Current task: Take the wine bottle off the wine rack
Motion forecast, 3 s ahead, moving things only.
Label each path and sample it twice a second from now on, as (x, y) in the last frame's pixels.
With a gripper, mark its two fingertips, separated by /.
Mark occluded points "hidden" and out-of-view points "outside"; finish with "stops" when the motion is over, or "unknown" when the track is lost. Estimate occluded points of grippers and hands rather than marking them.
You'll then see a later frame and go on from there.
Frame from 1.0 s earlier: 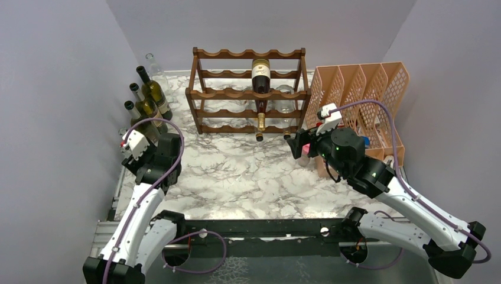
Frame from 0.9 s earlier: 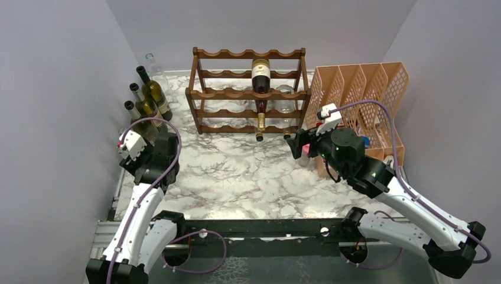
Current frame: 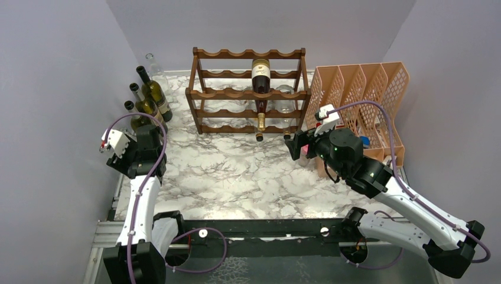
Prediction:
robot's left gripper: (116, 166)/(124, 152) (117, 166)/(126, 151) (118, 165)/(130, 150) (117, 167)/(130, 148) (114, 166)/(131, 144) (114, 163)/(131, 140) (111, 145)/(135, 125)

